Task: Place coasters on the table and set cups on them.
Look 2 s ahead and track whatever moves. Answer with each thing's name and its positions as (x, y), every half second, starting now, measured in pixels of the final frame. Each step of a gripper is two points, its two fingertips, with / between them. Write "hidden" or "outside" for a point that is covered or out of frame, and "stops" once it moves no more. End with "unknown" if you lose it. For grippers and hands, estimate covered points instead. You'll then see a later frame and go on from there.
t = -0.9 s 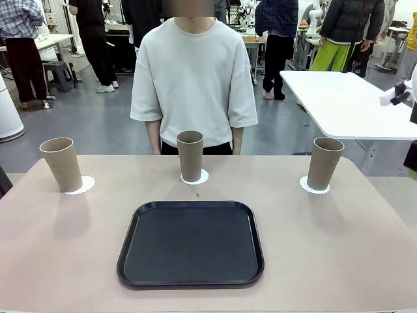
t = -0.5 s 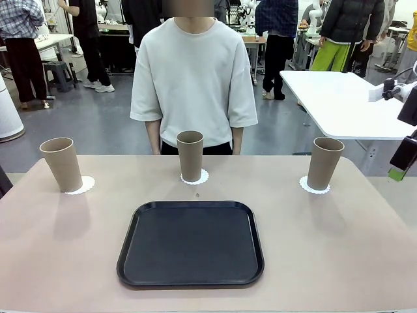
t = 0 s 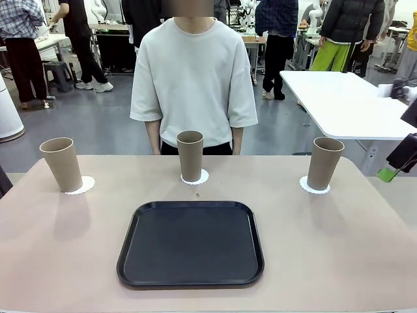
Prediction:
robot's right gripper: (404, 169)/(385, 177) (411, 178)/(411, 162) outside outside outside

